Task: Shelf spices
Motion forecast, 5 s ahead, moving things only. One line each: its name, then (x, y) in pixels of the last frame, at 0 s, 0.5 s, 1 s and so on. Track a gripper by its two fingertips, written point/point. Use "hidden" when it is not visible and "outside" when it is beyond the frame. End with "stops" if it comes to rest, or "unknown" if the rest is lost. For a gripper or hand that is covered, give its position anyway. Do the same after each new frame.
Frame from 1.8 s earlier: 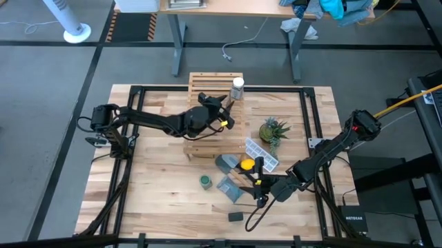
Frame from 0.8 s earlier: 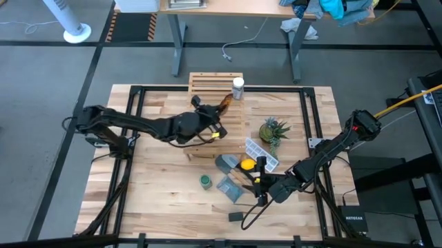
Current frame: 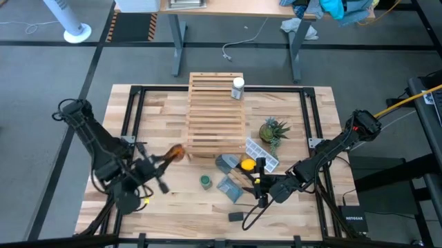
orange spice packet: (174, 154) (176, 169) (178, 182) (180, 181) (182, 180) (187, 180) stops
robot's left gripper: (177, 154)/(177, 154) (180, 180)/(180, 180) (182, 180)/(182, 180) (182, 178)/(182, 178) (185, 180)/(185, 180) (191, 180)/(192, 182) (191, 178)/(193, 183) (189, 175)/(192, 182) (184, 171)/(187, 179) (187, 162)/(191, 169) (205, 148)/(208, 156)
robot's right gripper: (242, 187)/(242, 173) (242, 187)/(242, 174) (242, 187)/(242, 174) (242, 188)/(241, 174) (242, 188)/(241, 174) (243, 190)/(241, 176) (243, 190)/(241, 176) (243, 190)/(241, 176) (242, 183)/(243, 169) (252, 147)/(257, 133) (254, 120)/(257, 107)

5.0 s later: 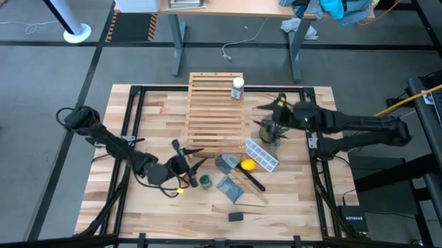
white-capped spice jar: (237, 88) (237, 88) (237, 88) (235, 90) (229, 96) (229, 96) (229, 96) (229, 96) (228, 95) (227, 93) (224, 94)
robot's left gripper: (205, 148)/(208, 156) (218, 126)/(221, 133) (219, 115)/(222, 122) stops
robot's right gripper: (254, 120)/(257, 107) (255, 95)/(259, 84) (246, 95)/(247, 84) (240, 101)/(240, 91) (235, 105)/(236, 94) (233, 101)/(235, 90) (232, 101)/(233, 90) (232, 99)/(234, 88) (232, 98)/(234, 87) (230, 96)/(235, 85) (228, 103)/(231, 91)

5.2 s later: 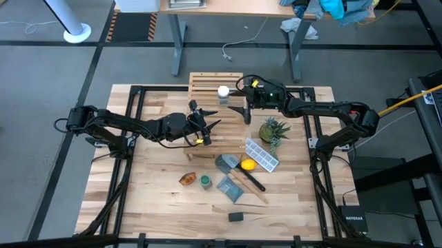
robot's left gripper: (218, 112)/(221, 119) (218, 112)/(221, 119) (218, 112)/(221, 119) (218, 112)/(221, 119) (214, 101)/(218, 108) (213, 99)/(217, 105) (206, 95)/(211, 101) (202, 92)/(207, 98) (205, 90)/(209, 96) (207, 92)/(211, 98) (208, 92)/(212, 99)
robot's right gripper: (228, 106)/(230, 94) (227, 102)/(230, 90) (225, 95)/(228, 83) (222, 99)/(223, 88) (222, 101)/(222, 89) (222, 101)/(222, 89) (222, 97)/(223, 86) (222, 97)/(224, 86) (221, 100)/(222, 89) (220, 97)/(222, 86) (216, 96)/(218, 85)

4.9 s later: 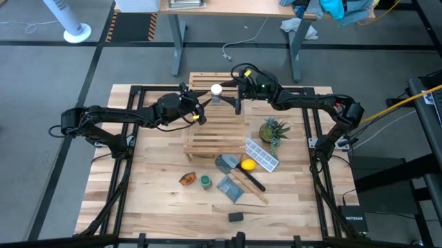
white-capped spice jar: (216, 94) (216, 94) (216, 95) (222, 99) (230, 118) (239, 145) (254, 170) (255, 185) (255, 198) (253, 200) (251, 203)
robot's left gripper: (208, 92)/(212, 99) (209, 95)/(213, 101) (209, 94)/(213, 100) (190, 90)/(195, 96) (171, 108)/(175, 114) (170, 119)/(173, 126) (169, 122)/(172, 128) (168, 122)/(172, 127) (172, 124)/(176, 129) (174, 126)/(178, 132) (174, 126)/(178, 132)
robot's right gripper: (218, 96)/(220, 84) (213, 98)/(214, 87) (213, 98)/(213, 89) (219, 99)/(219, 91) (229, 123)/(227, 113) (236, 151)/(235, 141) (251, 174)/(252, 164) (257, 195)/(258, 185) (250, 204)/(250, 194) (247, 210)/(248, 195) (247, 213)/(248, 194)

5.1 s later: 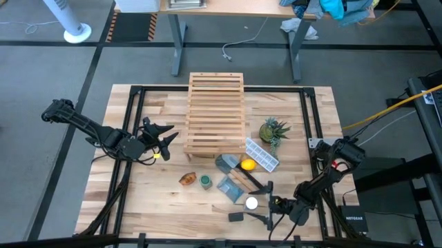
robot's left gripper: (174, 126)/(178, 132) (176, 129)/(179, 135) (179, 141)/(180, 148) (184, 167)/(184, 176) (187, 175)/(187, 183) (187, 175)/(187, 183) (187, 175)/(187, 183) (188, 175)/(188, 184) (192, 182)/(193, 190) (193, 186)/(194, 193) (192, 180)/(194, 188)
robot's right gripper: (247, 213)/(248, 194) (249, 212)/(250, 191) (255, 213)/(254, 190) (257, 209)/(258, 186) (267, 197)/(267, 174) (258, 180)/(251, 159) (251, 155)/(244, 135) (253, 158)/(246, 140) (254, 160)/(246, 142) stops

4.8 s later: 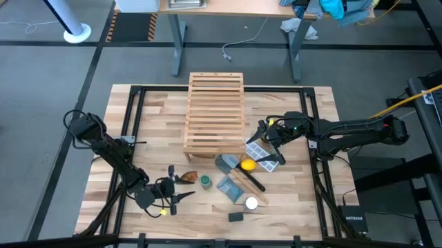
orange spice packet: (189, 177) (189, 177) (189, 177) (189, 177) (189, 174) (189, 162) (189, 144) (189, 126) (192, 114) (195, 106) (198, 104)
robot's left gripper: (195, 184)/(195, 192) (172, 177)/(175, 185) (172, 182)/(174, 190) (181, 177)/(184, 183) (191, 173)/(194, 179) (193, 173)/(194, 175) (193, 170)/(194, 172) (193, 127)/(194, 129) (199, 110)/(199, 112) (199, 106)/(200, 108) (203, 104)/(204, 106)

